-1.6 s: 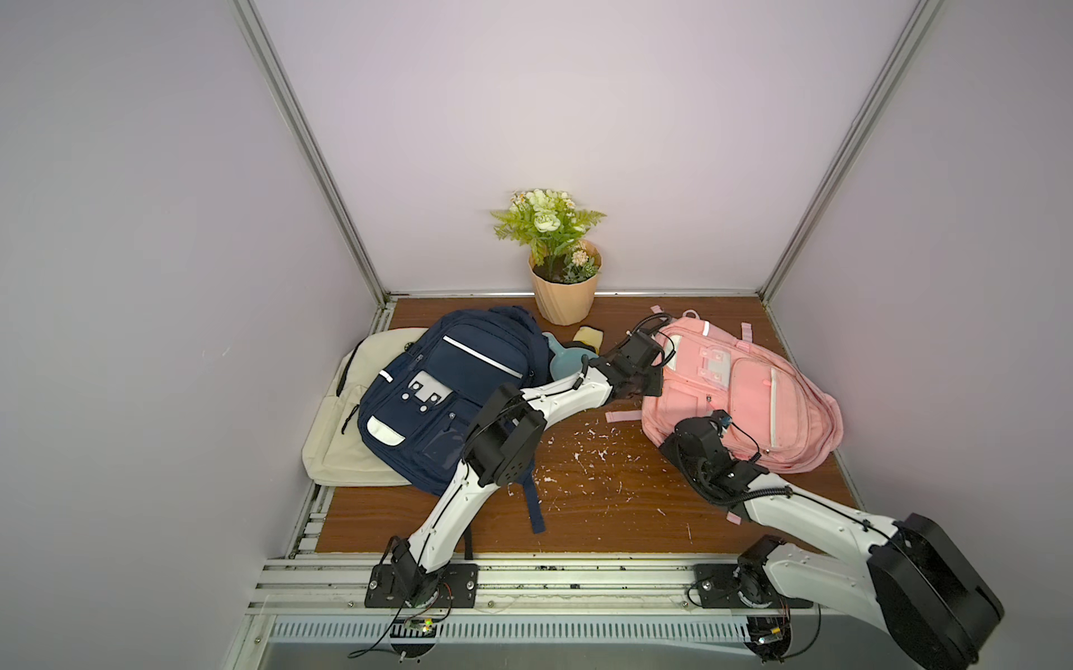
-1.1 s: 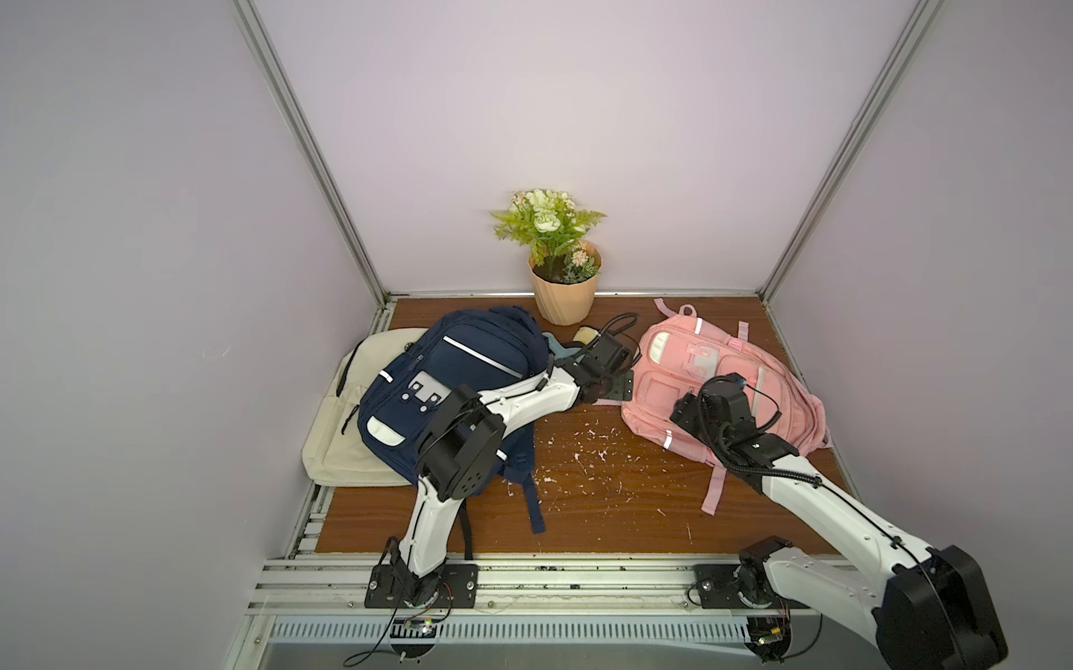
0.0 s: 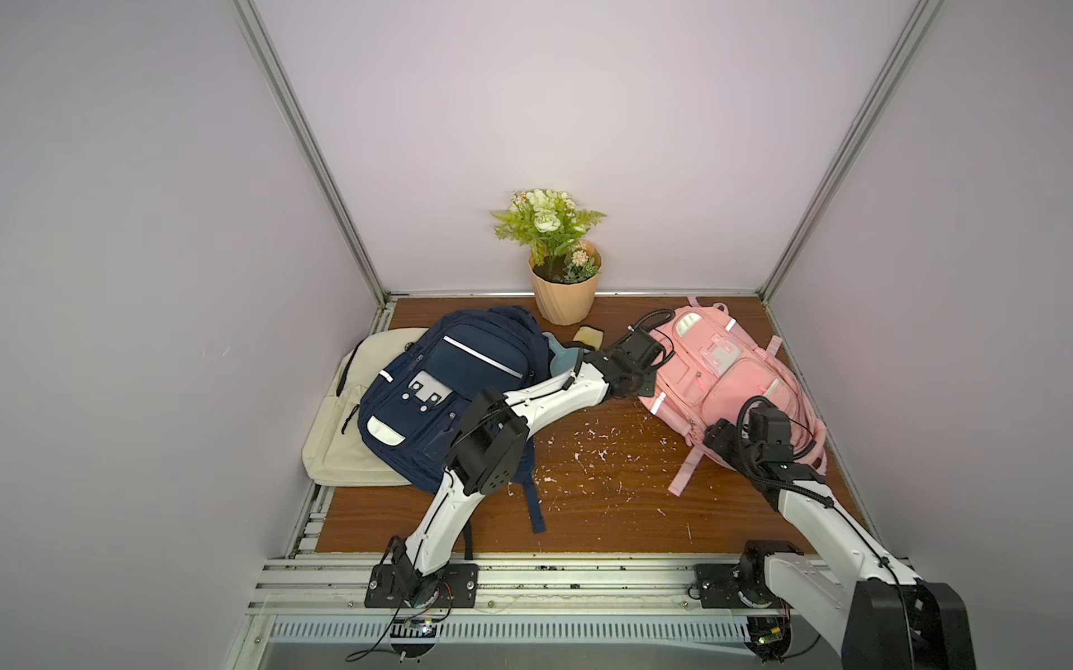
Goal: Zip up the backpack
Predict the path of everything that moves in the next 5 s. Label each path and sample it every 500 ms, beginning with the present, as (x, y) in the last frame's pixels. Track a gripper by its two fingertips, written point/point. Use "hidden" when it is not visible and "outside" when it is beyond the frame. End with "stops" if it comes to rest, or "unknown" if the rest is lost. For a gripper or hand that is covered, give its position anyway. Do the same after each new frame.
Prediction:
pink backpack: (731, 385) (706, 394) (696, 397) (696, 396) (696, 393) (699, 389) (699, 389) (699, 389) (697, 392) stops
left gripper: (652, 392)/(655, 384) (628, 386)/(632, 378) (634, 397)/(637, 388) (644, 408)/(647, 399) (644, 411)/(647, 403) (644, 414)/(647, 405) (644, 414)/(647, 405) (644, 414)/(647, 405) (669, 410)/(672, 402) (677, 415)/(681, 407) (679, 406)/(682, 397)
right gripper: (704, 441)/(711, 430) (679, 443)/(684, 432) (671, 450)/(676, 438) (669, 456)/(673, 445) (663, 457)/(667, 447) (660, 450)/(663, 440) (658, 446)/(661, 436) (657, 444)/(661, 434) (664, 451)/(667, 441) (667, 454)/(671, 444) (672, 457)/(675, 447)

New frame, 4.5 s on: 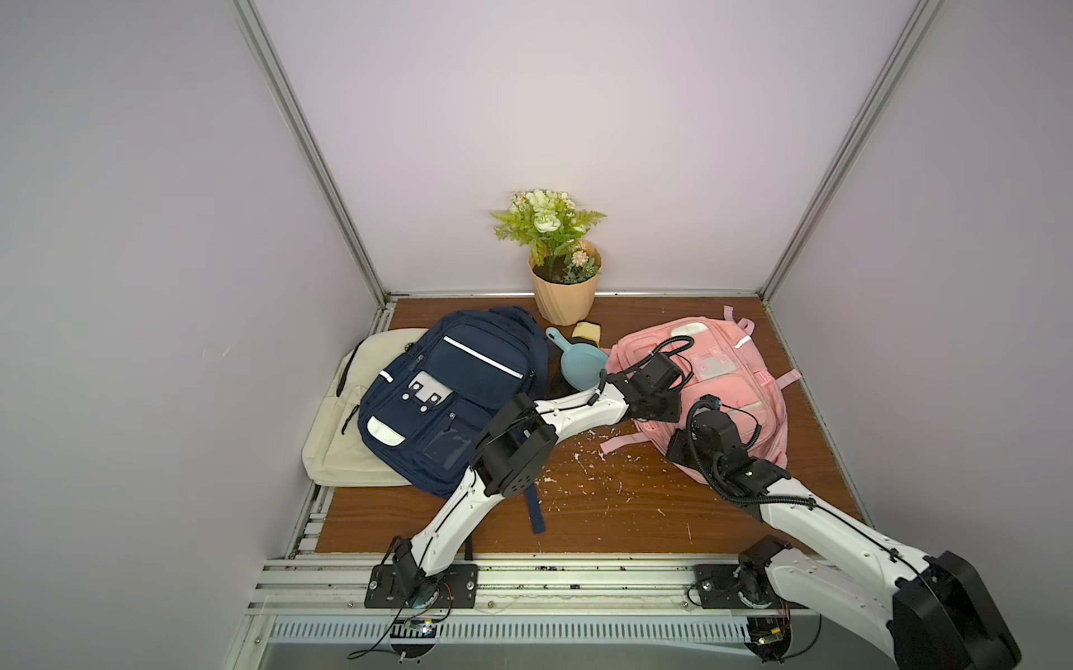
left gripper: (677, 415)/(681, 407) (679, 406)/(682, 397) (676, 401)/(680, 393) (674, 402)/(678, 393) (670, 395)/(673, 387) (635, 397)/(639, 389) (654, 422)/(657, 414) (661, 415)/(664, 407) (653, 399)/(656, 391) (646, 409)/(649, 401) (640, 425)/(643, 417)
right gripper: (667, 454)/(671, 444) (672, 457)/(675, 447) (675, 459)/(678, 449) (677, 463)/(680, 453) (672, 459)/(675, 449) (654, 459)/(655, 449) stops

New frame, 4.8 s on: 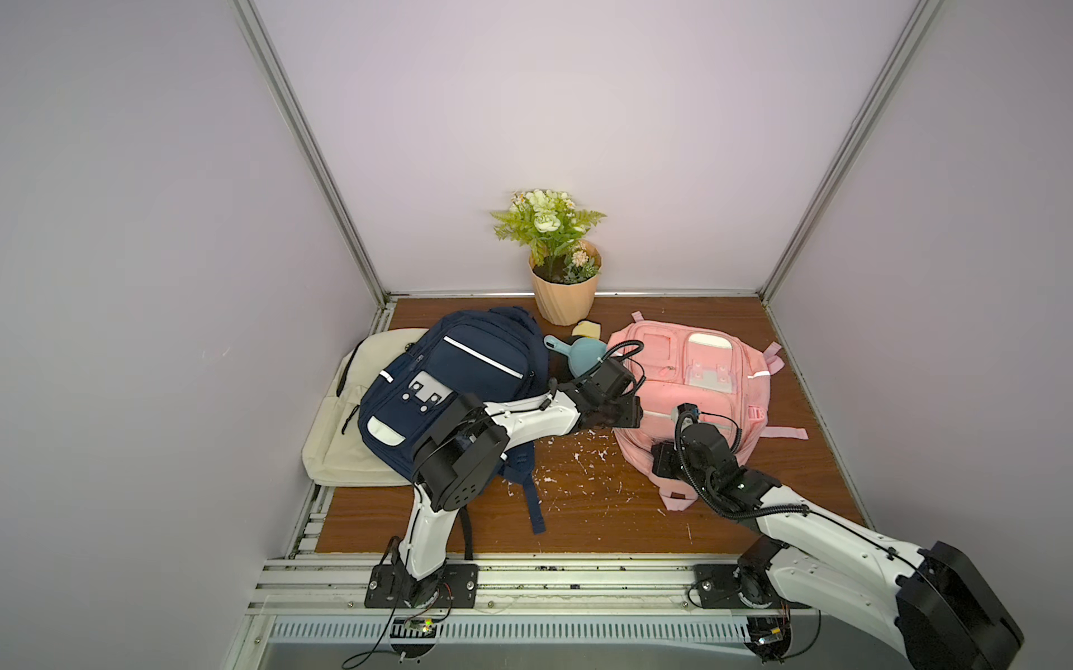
pink backpack: (691, 400) (696, 400) (698, 399) (701, 397) (688, 392) (682, 391) (681, 392) (681, 392) (676, 396) (670, 399) (664, 401)
left gripper: (639, 422)/(642, 414) (642, 430)/(646, 422) (643, 421)/(646, 413) (644, 412)/(647, 404) (625, 407)/(630, 399) (634, 427)/(640, 416) (656, 443)/(663, 431) (667, 453)/(674, 443) (656, 460)/(663, 449) (644, 463)/(651, 452) (643, 463)/(650, 451)
right gripper: (652, 461)/(654, 451) (654, 461)/(655, 451) (663, 463)/(666, 453) (672, 466)/(676, 456) (684, 462)/(687, 452) (682, 454)/(684, 444) (678, 449)/(679, 439) (681, 450)/(683, 440) (683, 452)/(685, 441) (688, 452)/(691, 442) (696, 446)/(701, 436)

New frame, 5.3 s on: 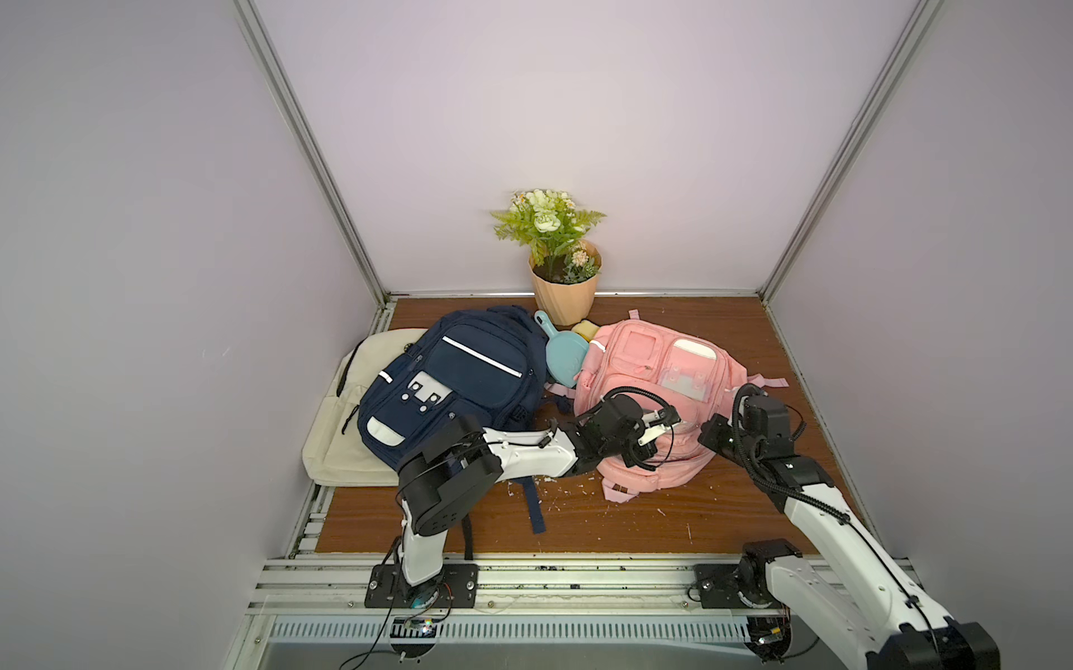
pink backpack: (659, 402) (687, 406) (692, 407) (689, 406) (673, 403) (662, 420) (651, 437) stops
left gripper: (649, 464)/(655, 452) (640, 405)/(646, 395) (634, 380)/(637, 371) (626, 376)/(629, 368) (616, 377)/(619, 369) (600, 408)/(604, 398) (585, 438)/(588, 428) stops
right gripper: (699, 439)/(704, 429) (724, 439)/(729, 429) (727, 439)/(732, 429) (720, 444)/(725, 434) (709, 434)/(714, 424) (677, 439)/(679, 428) (645, 445)/(644, 431) (616, 482)/(615, 469) (600, 492)/(601, 481) (592, 490)/(594, 480) (586, 485)/(588, 475)

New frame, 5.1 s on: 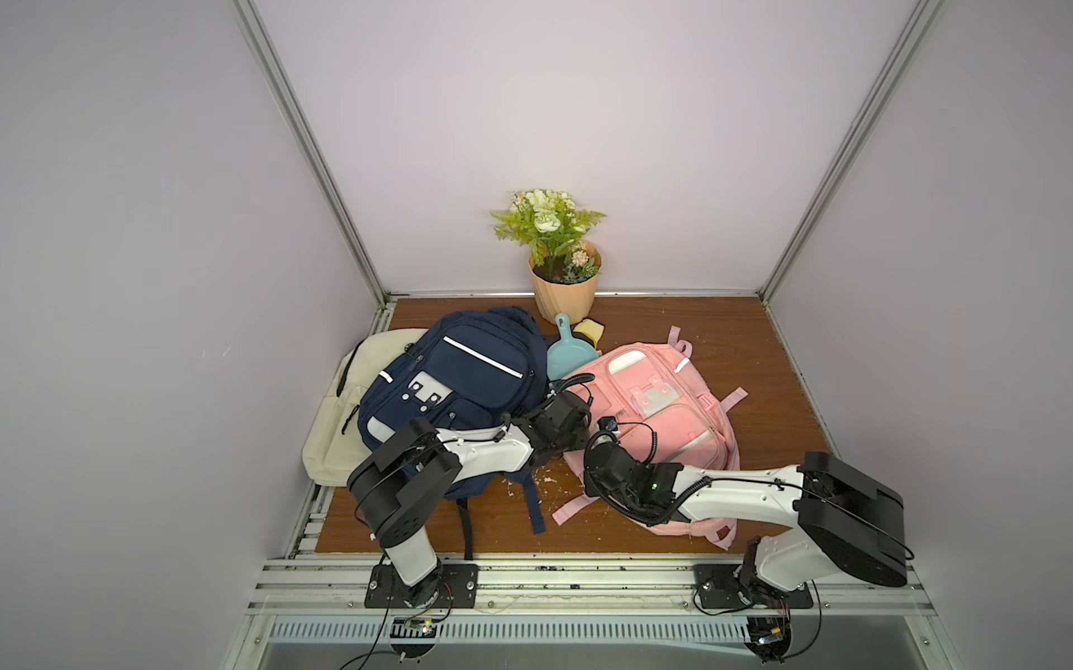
pink backpack: (652, 439) (661, 436) (667, 419) (669, 410) (668, 410) (672, 404) (678, 401) (681, 403) (682, 405) (684, 404) (681, 395)
left gripper: (587, 446)/(590, 435) (602, 430)/(605, 420) (618, 393)/(621, 383) (614, 404)/(617, 394) (611, 437)/(614, 427) (622, 429)/(625, 419) (625, 420)/(628, 410) (622, 423)/(625, 413) (617, 432)/(620, 422) (617, 437)/(620, 426) (617, 412)/(621, 402)
right gripper: (585, 484)/(587, 474) (603, 490)/(605, 480) (626, 495)/(628, 485) (627, 492)/(629, 482) (620, 489)/(622, 479) (626, 484)/(627, 474) (626, 480)/(628, 470) (620, 478)/(621, 468) (617, 477)/(619, 467) (618, 478)/(619, 468) (635, 484)/(636, 473)

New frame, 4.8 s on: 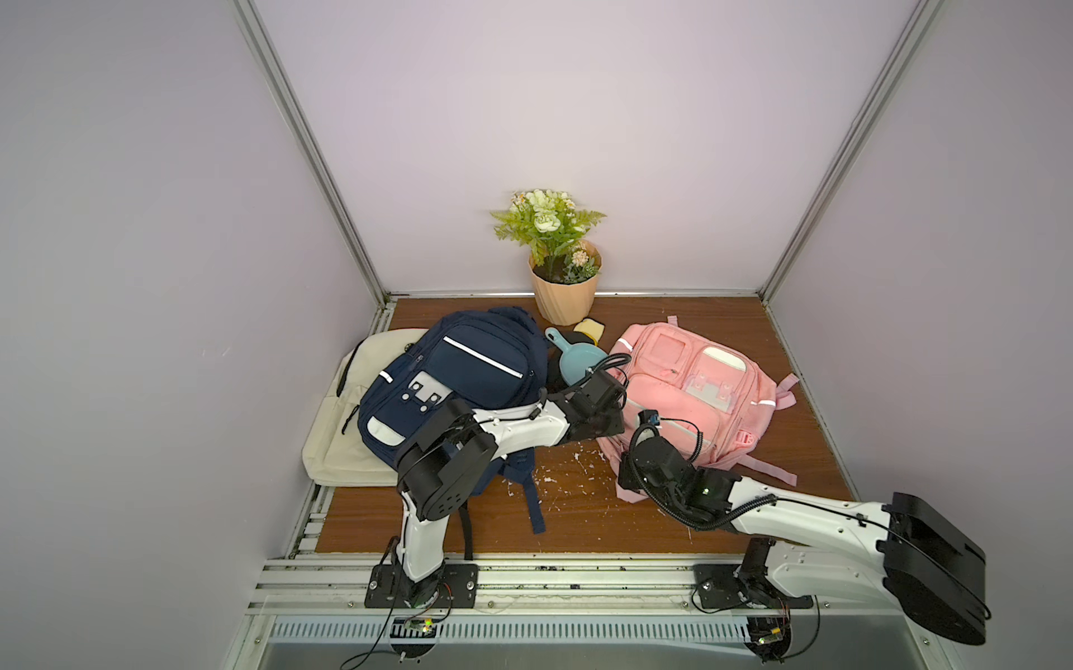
pink backpack: (687, 402) (672, 385) (682, 384) (682, 384) (682, 384) (682, 384) (680, 384) (680, 387) stops
left gripper: (622, 430)/(625, 420) (610, 384)/(614, 374) (617, 414)/(620, 404) (615, 414)/(619, 404) (604, 432)/(605, 422) (602, 434)/(604, 424) (601, 435)/(602, 425) (601, 432)/(602, 422) (606, 419)/(608, 409) stops
right gripper: (619, 479)/(620, 469) (659, 491)/(661, 479) (649, 487)/(650, 476) (634, 451)/(634, 437) (619, 442)/(619, 430) (614, 437)/(614, 426) (606, 429)/(607, 419) (604, 430)/(605, 419) (613, 440)/(614, 430) (616, 445)/(616, 435) (614, 449)/(615, 439)

